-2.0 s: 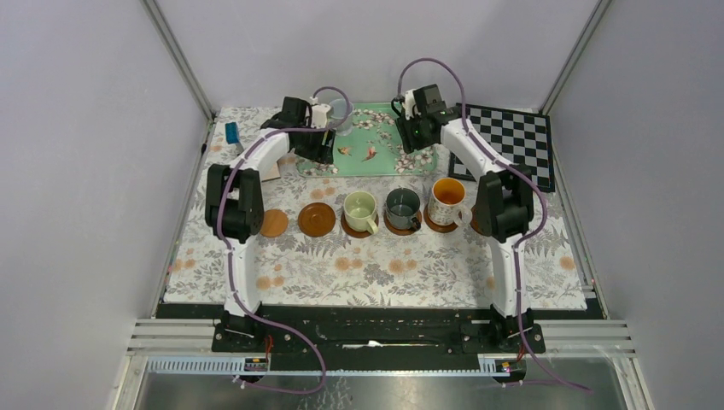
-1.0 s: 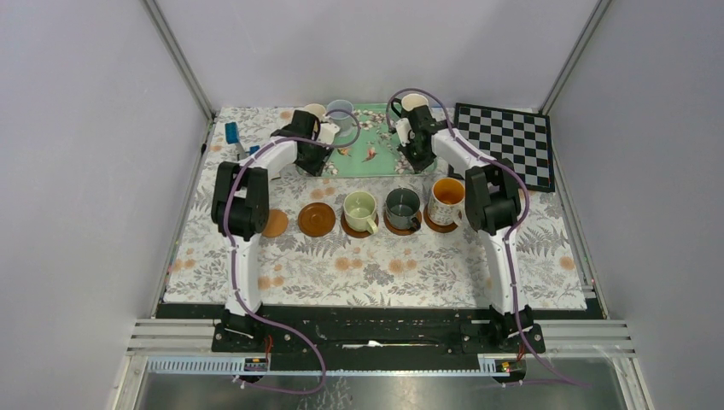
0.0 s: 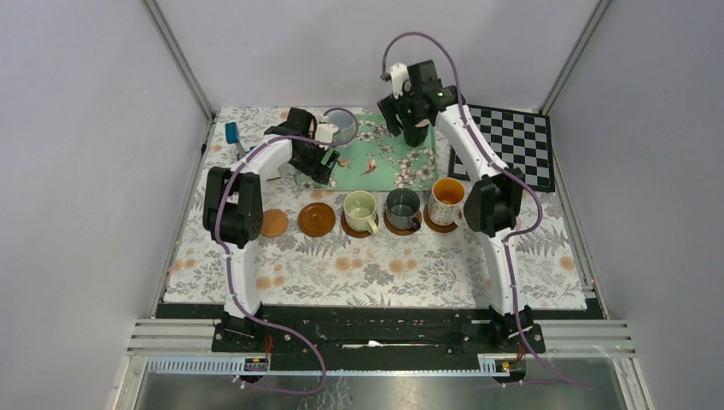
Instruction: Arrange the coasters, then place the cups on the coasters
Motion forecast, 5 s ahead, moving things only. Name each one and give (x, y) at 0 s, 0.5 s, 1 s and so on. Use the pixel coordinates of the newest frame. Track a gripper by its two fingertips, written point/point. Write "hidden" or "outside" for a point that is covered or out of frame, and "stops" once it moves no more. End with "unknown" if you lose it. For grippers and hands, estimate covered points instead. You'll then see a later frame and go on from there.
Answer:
black mug with cream interior: (415, 127) (415, 127) (415, 127) (415, 127) (415, 127) (415, 127) (415, 127) (415, 127) (412, 128) (398, 135) (386, 147)
robot's left gripper: (309, 170)/(328, 182) (310, 169)/(331, 181) (310, 169)/(331, 181) (310, 169)/(330, 180) (310, 169)/(331, 180) (312, 162)/(332, 174) (313, 161)/(333, 172) (312, 161)/(333, 172) (310, 160)/(331, 170) (318, 149)/(337, 160) (343, 143)/(357, 158)
robot's right gripper: (388, 131)/(408, 117) (384, 130)/(405, 112) (390, 133)/(410, 114) (396, 129)/(417, 110) (404, 131)/(425, 112) (415, 131)/(437, 113) (414, 135)/(436, 120) (412, 131)/(433, 117) (410, 134)/(427, 120) (398, 142)/(411, 127) (387, 158)/(395, 140)

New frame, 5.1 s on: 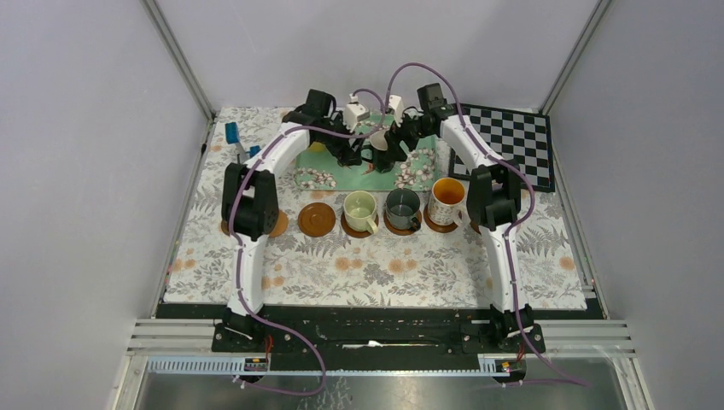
black mug with cream interior: (382, 151) (382, 151) (382, 150) (382, 145) (367, 124) (323, 124) (301, 173) (304, 204) (309, 203) stops
robot's left gripper: (349, 147)/(361, 162) (360, 149)/(367, 158) (368, 159)/(370, 161) (370, 158)/(372, 160) (369, 130)/(372, 132) (300, 135)/(305, 137) (292, 211)/(296, 212) (299, 221)/(303, 222) (302, 219)/(306, 220) (304, 222)/(308, 224) (297, 217)/(314, 223)
robot's right gripper: (385, 160)/(392, 142) (384, 160)/(390, 142) (384, 165)/(392, 146) (395, 152)/(407, 134) (401, 119)/(419, 104) (406, 109)/(428, 94) (408, 116)/(430, 103) (409, 123)/(431, 111) (410, 127)/(432, 115) stops

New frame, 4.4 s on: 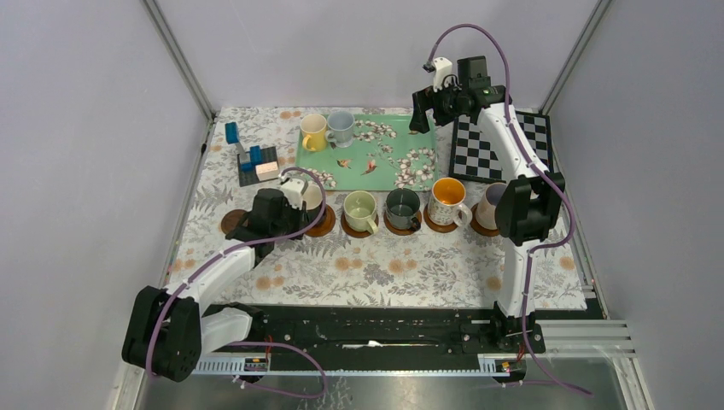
robot's left gripper: (303, 222)/(307, 224) (299, 217)/(313, 222) (273, 199)/(287, 203) (287, 217)/(291, 219) (295, 222)/(303, 226) (292, 219)/(308, 229) (291, 218)/(312, 231) stops

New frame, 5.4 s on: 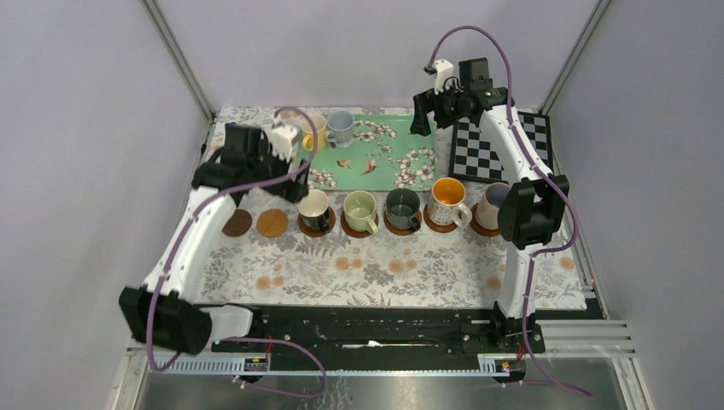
yellow mug: (315, 131) (315, 131) (315, 131) (315, 131) (315, 129) (301, 107) (261, 156) (266, 203) (266, 208) stops
robot's left gripper: (281, 178)/(309, 193) (288, 135)/(311, 140) (292, 135)/(311, 138) (302, 141)/(314, 143) (308, 140)/(312, 140) (296, 121)/(300, 121) (253, 172)/(257, 171) (262, 216)/(266, 215) (263, 219)/(267, 218) stops

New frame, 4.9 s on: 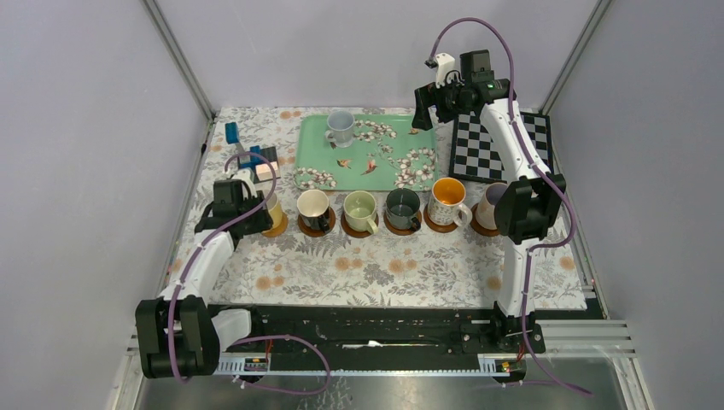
pale blue mug: (340, 128) (340, 128) (340, 128) (340, 128) (340, 128) (340, 128) (340, 128) (340, 128) (340, 128) (342, 126) (288, 84)
robot's left gripper: (261, 223)/(271, 221) (255, 217)/(271, 214) (249, 216)/(251, 216) (251, 221)/(256, 221) (253, 220)/(263, 221) (252, 220)/(264, 222) (282, 136)/(302, 146) (316, 137)/(331, 145) (327, 134)/(339, 140) (333, 138)/(336, 139) (294, 104)/(298, 104)

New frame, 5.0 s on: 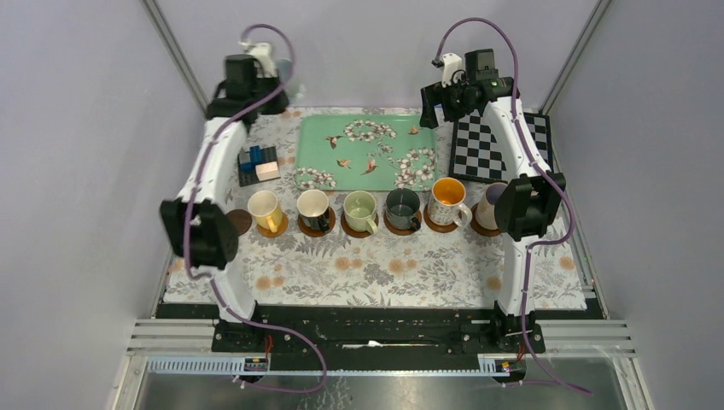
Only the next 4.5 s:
pale blue mug: (284, 80) hidden (219, 203) (222, 203) (227, 209) stops
robot's left gripper: (284, 101)/(287, 101) (210, 168)/(213, 166) (229, 220)/(232, 218) (230, 217)/(233, 215) (233, 227)/(236, 225) (231, 227)/(236, 224) (226, 231)/(239, 224) (222, 231)/(240, 222) (204, 190)/(234, 179) (271, 114)/(302, 121)
robot's right gripper: (421, 124)/(444, 114) (417, 122)/(440, 113) (417, 139)/(439, 131) (419, 137)/(441, 128) (419, 140)/(442, 131) (419, 140)/(442, 131) (419, 140)/(442, 131) (419, 140)/(442, 131) (419, 136)/(441, 127) (424, 123)/(448, 113)

